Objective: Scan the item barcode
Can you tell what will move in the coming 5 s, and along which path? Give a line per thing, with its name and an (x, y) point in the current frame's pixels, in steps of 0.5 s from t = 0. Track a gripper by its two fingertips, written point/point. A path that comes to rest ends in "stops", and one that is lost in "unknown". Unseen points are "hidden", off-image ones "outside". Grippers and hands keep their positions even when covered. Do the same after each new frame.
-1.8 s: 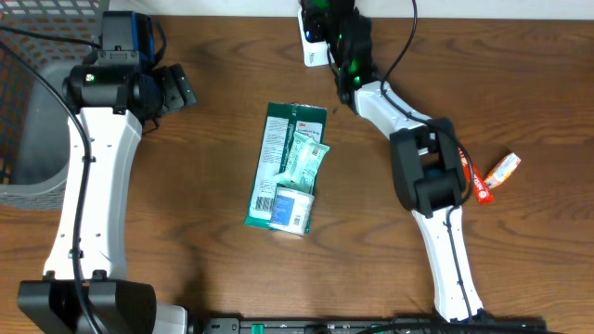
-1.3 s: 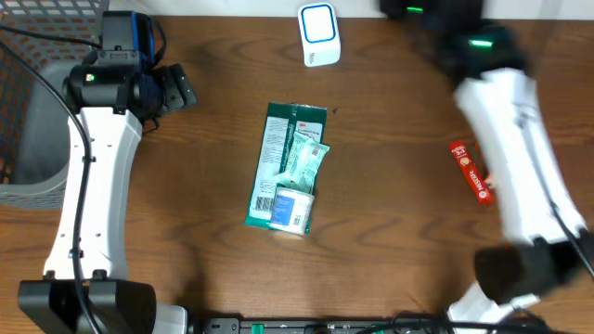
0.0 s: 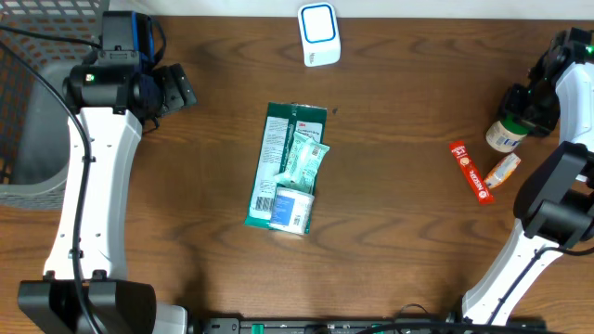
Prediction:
white tub with blue label: (291, 211) (291, 211) (291, 211) (291, 211) (291, 211) (291, 211) (291, 211) (291, 211) (291, 212) (310, 204) (330, 195)
robot's right gripper: (498, 120)/(523, 131) (491, 116)/(531, 135) (502, 86)/(542, 105) (434, 56)/(471, 73) (315, 116)/(357, 117) (263, 185)/(308, 183) (275, 190)/(321, 195) (275, 186)/(318, 200) (267, 191)/(309, 204) (274, 196)/(307, 202) (295, 180)/(329, 182)

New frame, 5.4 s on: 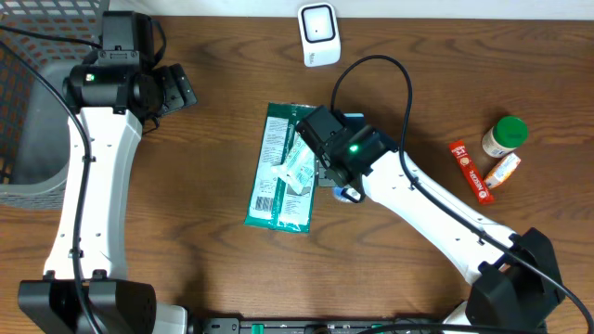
white tub with blue label: (346, 187) hidden hidden (363, 172) stops
robot's right gripper: (331, 168)/(366, 168) (344, 166)/(379, 167) (343, 166)/(389, 165) (391, 101)/(447, 96) (373, 122)/(421, 110) (348, 146)/(390, 130) (345, 162)/(384, 145) (339, 177)/(375, 159) (344, 173)/(378, 156) (339, 164)/(380, 145) (342, 171)/(382, 150)

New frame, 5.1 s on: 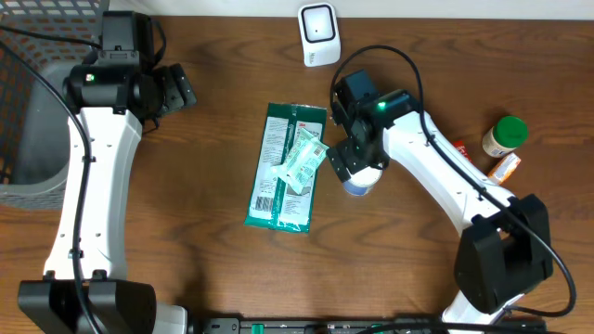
robot's right gripper: (341, 170)/(381, 149) (343, 181)/(380, 160) (342, 186)/(379, 165) (348, 184)/(377, 168) (351, 174)/(379, 159) (349, 107)/(386, 93) (331, 25)/(370, 19) outside outside outside outside

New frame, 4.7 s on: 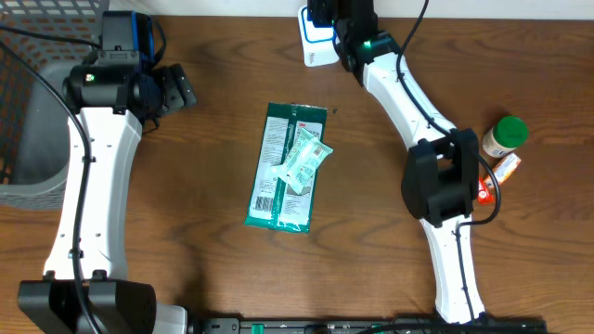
white tub with blue label: hidden hidden hidden (436, 63) (446, 107) (445, 148) (433, 170) (435, 166) (438, 166) (451, 168) (458, 169)
robot's right gripper: outside (309, 1)/(338, 1) (310, 3)/(339, 2) (381, 24)/(421, 24) (449, 110)/(488, 115) (423, 163)/(455, 163) (416, 171)/(460, 169) (416, 130)/(439, 130) (397, 162)/(397, 162) (440, 161)/(440, 161) (425, 158)/(445, 160)

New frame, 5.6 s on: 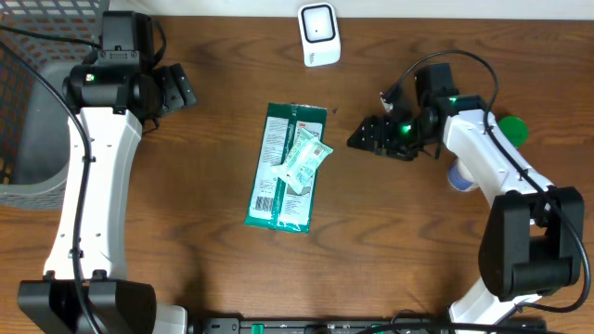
small mint-green wipes packet: (303, 161) (303, 161) (303, 161) (303, 147) (304, 134) (305, 109) (306, 65) (308, 21) (309, 5) (303, 13) (297, 21)
robot's left gripper: (131, 111)/(179, 93) (212, 132)/(240, 125) (265, 148)/(294, 156) (275, 159)/(303, 168) (290, 162)/(292, 163) (285, 121)/(288, 122) (264, 68)/(267, 70) (288, 16)/(290, 18) outside (283, 18)/(284, 20) (288, 12)/(289, 14)
robot's right gripper: (350, 143)/(375, 150) (347, 144)/(373, 151) (357, 143)/(380, 152) (361, 145)/(384, 154) (362, 144)/(383, 152) (404, 114)/(437, 119) (524, 113)/(579, 136) (519, 146)/(574, 171) stops

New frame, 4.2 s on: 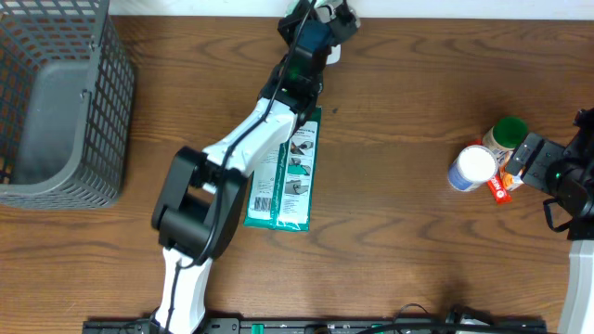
small mint-green wipes packet: (309, 6) (299, 18) (298, 22) (299, 23) (300, 20) (302, 14) (320, 22) (360, 65) (418, 173) (436, 184) (436, 185)
robot's left gripper: (301, 2)/(302, 4) (283, 25)/(284, 26) (290, 12)/(291, 14) (290, 20)/(290, 22) (292, 10)/(292, 12) (292, 15)/(292, 17) outside (347, 81)/(350, 82) (418, 179)/(421, 180) (421, 181)/(423, 182) (426, 191)/(434, 193)

